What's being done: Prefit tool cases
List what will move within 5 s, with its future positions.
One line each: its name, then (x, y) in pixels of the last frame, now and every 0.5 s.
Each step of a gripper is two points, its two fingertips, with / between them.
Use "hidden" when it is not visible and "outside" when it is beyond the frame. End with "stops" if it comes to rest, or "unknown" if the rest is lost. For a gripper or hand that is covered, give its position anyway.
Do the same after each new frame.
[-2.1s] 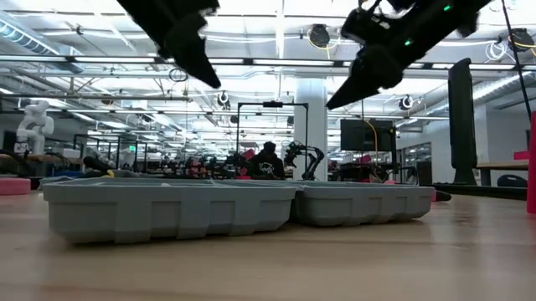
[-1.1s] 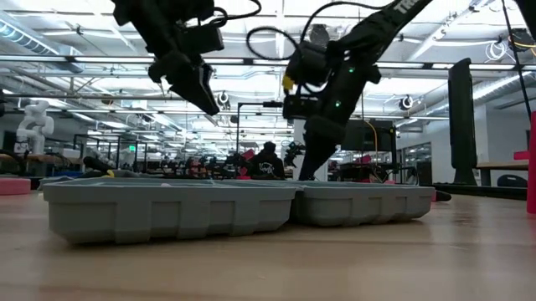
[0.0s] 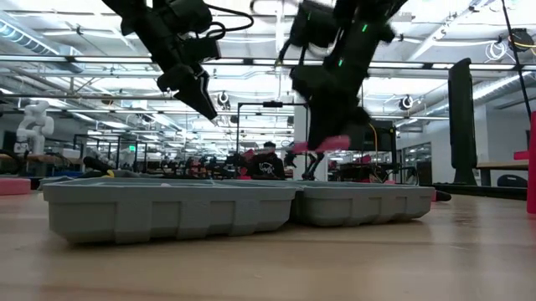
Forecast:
gray plastic tool case: (234, 208) (234, 208) (234, 208) (250, 208) (257, 208) (257, 208) (257, 208) (257, 208) (258, 209) (257, 209) (253, 208)
pink-handled screwdriver: (317, 145) (341, 148) (359, 165) (363, 174) (368, 180) (365, 179) (362, 179) (363, 179) (384, 186) stops
robot's right gripper: (312, 150)/(316, 152) (330, 145)/(339, 149) (347, 171)/(359, 175) (353, 182)/(364, 185) (344, 179)/(372, 187) (353, 156)/(360, 159) (293, 151)/(293, 151) (317, 176)/(317, 176) (337, 169)/(337, 169) (337, 179)/(337, 179) (325, 146)/(325, 146)

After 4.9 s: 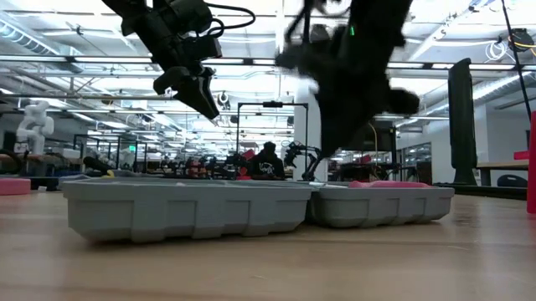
gray plastic tool case: (253, 208) (253, 209) (255, 205) (265, 207) (265, 207) (263, 207) (265, 207) (284, 207) stops
pink-handled screwdriver: (379, 186) (379, 186) (381, 186) (382, 186) (382, 186) (379, 187) (379, 187) (386, 187) (388, 187) (395, 183) (390, 186)
robot's right gripper: (326, 157)/(326, 157) (353, 147)/(353, 147) (363, 197)/(363, 197) (353, 160)/(353, 160) (375, 178)/(375, 178) (380, 183)/(380, 183) (356, 175)/(356, 175) (339, 180)/(339, 180) (345, 171)/(345, 171) (341, 189)/(341, 189) (358, 166)/(358, 166)

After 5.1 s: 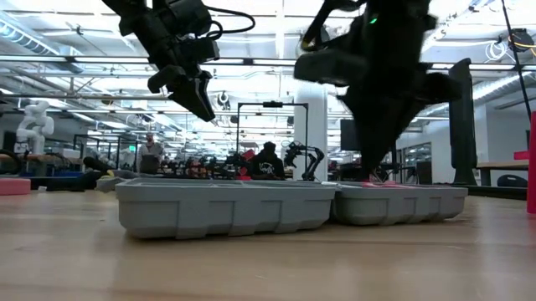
gray plastic tool case: (287, 207) (287, 207) (287, 207) (286, 207) (279, 208) (274, 208) (271, 208) (272, 210) (270, 210) (263, 208) (280, 205)
robot's left gripper: (210, 119)/(206, 120) (209, 119)/(205, 121) (212, 71)/(210, 72) (230, 126)/(227, 126) (235, 130)/(232, 131) stops
robot's right gripper: (370, 166)/(370, 166) (366, 161)/(366, 161) (395, 102)/(395, 102) (353, 184)/(353, 184) (338, 172)/(338, 172) (342, 188)/(342, 188) (335, 185)/(335, 185) (341, 171)/(341, 171) (339, 178)/(339, 178) (346, 197)/(346, 197) (331, 165)/(331, 165)

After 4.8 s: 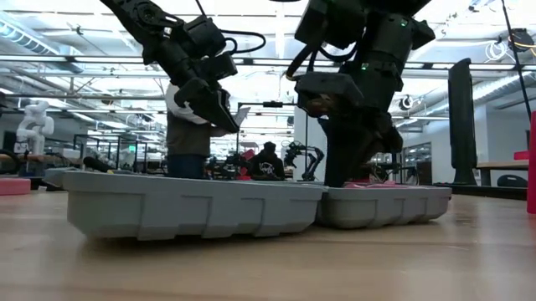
gray plastic tool case: (254, 207) (320, 202) (321, 202) (324, 202) (324, 202) (317, 202) (308, 203) (285, 203) (285, 203) (295, 200) (303, 198)
pink-handled screwdriver: (374, 186) (400, 186) (402, 186) (406, 186) (409, 186) (404, 186) (399, 186) (389, 186) (389, 186) (384, 185) (380, 185)
robot's left gripper: (235, 131)/(232, 131) (234, 131)/(231, 132) (233, 132)/(230, 132) (233, 132)/(231, 132) (233, 132)/(230, 132) (233, 132)/(230, 132) (233, 132)/(230, 132) (234, 126)/(229, 124) (251, 175)/(244, 173) (254, 183)/(252, 182) (254, 178)/(252, 177)
robot's right gripper: (339, 202)/(339, 202) (344, 152)/(344, 152) (390, 163)/(390, 163) (390, 190)/(390, 190) (389, 164)/(389, 164) (381, 189)/(381, 189) (392, 179)/(392, 179) (377, 180)/(377, 180) (375, 179)/(375, 179) (373, 170)/(373, 170) (394, 166)/(394, 166)

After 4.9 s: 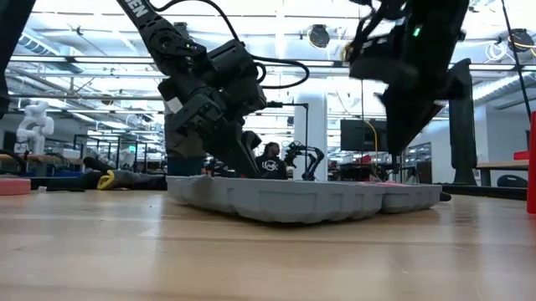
gray plastic tool case: (303, 198) (301, 198) (299, 198) (298, 198) (296, 197) (288, 200) (278, 203) (266, 203) (255, 204) (245, 205) (245, 205)
pink-handled screwdriver: (380, 185) (378, 185) (376, 185) (374, 185) (373, 185) hidden hidden hidden hidden (356, 185) (356, 185)
robot's left gripper: (254, 178)/(252, 177) (251, 179)/(249, 179) (251, 180)/(248, 179) (251, 179)/(248, 179) (251, 179)/(248, 179) (246, 163)/(243, 161) (243, 116)/(240, 115) (218, 123)/(215, 122) (220, 79)/(219, 79) (205, 109)/(205, 107) (209, 107)/(208, 105)
robot's right gripper: (394, 155)/(394, 155) (363, 171)/(363, 171) (347, 182)/(347, 182) (345, 202)/(345, 202) (326, 161)/(326, 161) (365, 169)/(365, 169) (364, 194)/(364, 194) (369, 164)/(369, 164) (346, 116)/(350, 115) (316, 165)/(319, 165) (327, 206)/(328, 204)

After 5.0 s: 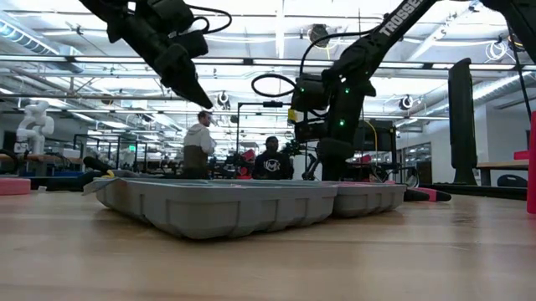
pink-handled claw hammer: hidden (320, 178) hidden hidden hidden hidden (342, 184) (342, 184) (342, 184) (334, 166) (310, 115)
robot's left gripper: (209, 107)/(208, 105) (203, 117)/(202, 116) (197, 130)/(196, 130) stops
robot's right gripper: (327, 206)/(328, 204) (320, 180)/(321, 181) (306, 132)/(306, 132) (298, 194)/(305, 193) (284, 192)/(292, 194) (292, 216)/(295, 217) (298, 148)/(299, 148) (311, 154)/(311, 154) (319, 187)/(323, 187) (324, 204)/(326, 204) (305, 108)/(308, 117)

